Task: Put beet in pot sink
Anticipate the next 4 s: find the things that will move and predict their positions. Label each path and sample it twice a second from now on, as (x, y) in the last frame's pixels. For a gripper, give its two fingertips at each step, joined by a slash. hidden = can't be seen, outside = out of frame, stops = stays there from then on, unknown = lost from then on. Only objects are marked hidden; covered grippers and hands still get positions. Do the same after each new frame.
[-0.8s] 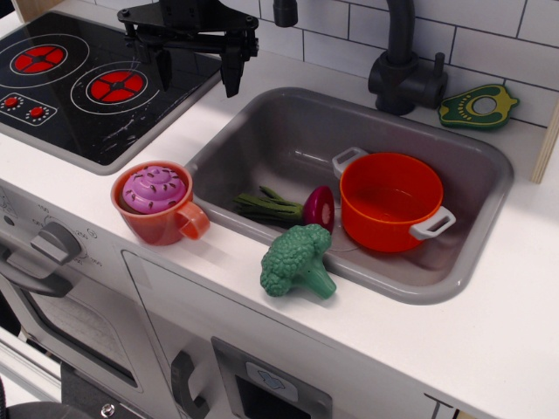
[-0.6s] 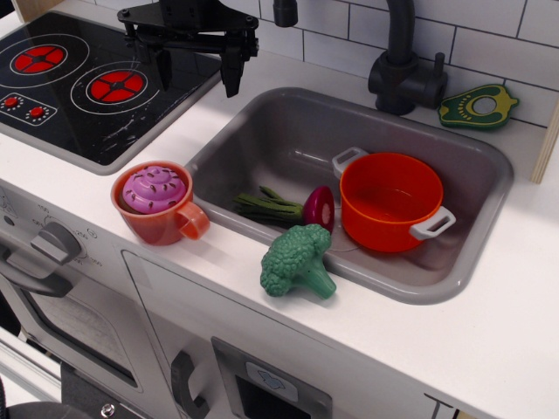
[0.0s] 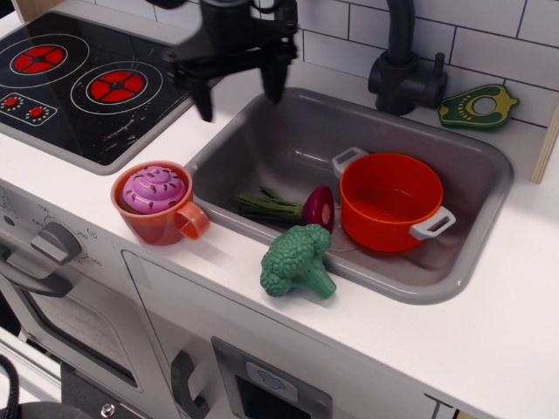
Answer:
purple toy beet with green stalks: (294, 208) (295, 208) (295, 208) (296, 208) (295, 205) (271, 160) (297, 126) (331, 150) (365, 175)
black robot gripper: (207, 120)/(274, 103) (254, 161)/(297, 122) (264, 185)/(295, 154) (274, 209)/(293, 186) (280, 216)/(290, 201) (257, 163)/(267, 149) (281, 128)/(292, 114) (299, 145)/(322, 123) (318, 162)/(352, 133)

